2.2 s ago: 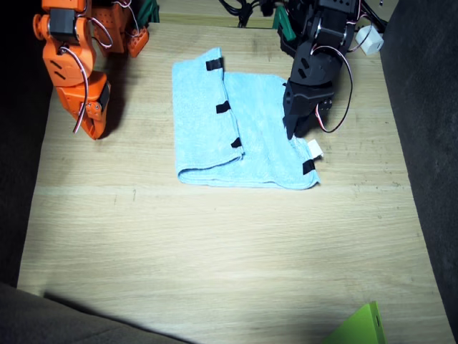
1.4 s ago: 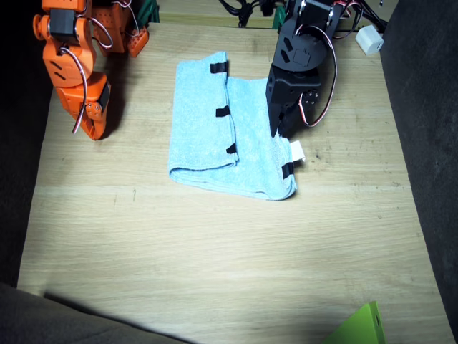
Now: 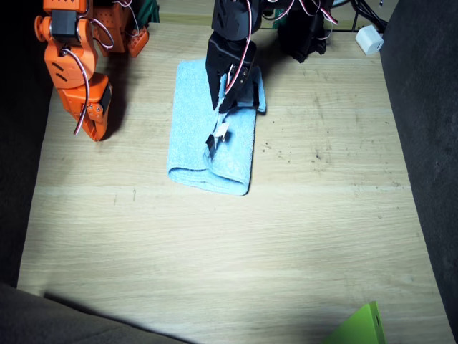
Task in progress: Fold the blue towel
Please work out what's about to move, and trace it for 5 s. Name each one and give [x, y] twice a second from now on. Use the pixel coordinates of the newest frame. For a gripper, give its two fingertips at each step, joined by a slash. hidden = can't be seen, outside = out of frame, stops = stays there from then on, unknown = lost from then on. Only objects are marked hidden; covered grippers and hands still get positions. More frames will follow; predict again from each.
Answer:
right gripper: [214, 110]/[220, 112] [205, 91]/[212, 95] [202, 89]/[207, 94] [202, 112]/[210, 121] [195, 102]/[213, 126] [199, 101]/[222, 126] [233, 117]/[260, 127] [241, 96]/[267, 108] [245, 83]/[268, 97] [237, 79]/[258, 92] [240, 89]/[262, 100]

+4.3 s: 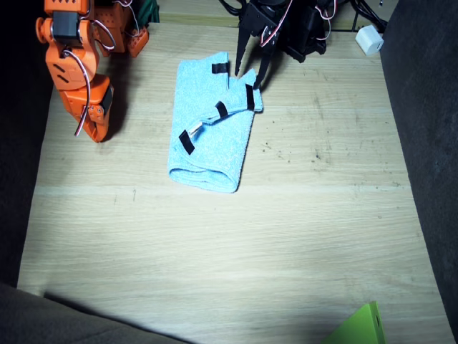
right gripper: [236, 75]/[256, 89] [239, 85]/[261, 97] [242, 95]/[265, 105] [243, 101]/[265, 109] [235, 93]/[250, 98] [226, 85]/[234, 86] [214, 78]/[219, 78] [199, 62]/[204, 65] [194, 71]/[199, 75] [193, 90]/[217, 106] [194, 109]/[207, 118]

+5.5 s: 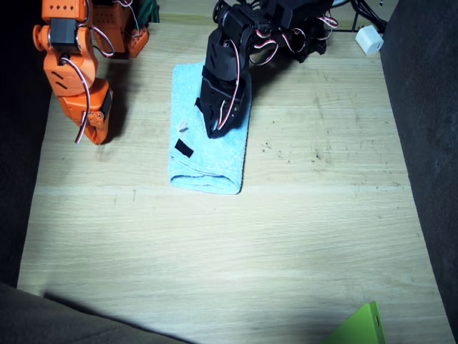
blue towel: [210, 126] [211, 127] [210, 126] [210, 126] [214, 129] [220, 135] [226, 142] stops
right gripper: [209, 138]/[213, 138] [225, 155]/[230, 154] [217, 142]/[221, 142] [217, 130]/[221, 130] [223, 140]/[227, 140] [231, 146]/[235, 146] [237, 152]/[242, 151] [235, 124]/[239, 124] [229, 89]/[233, 90] [229, 100]/[233, 100] [218, 76]/[222, 77]

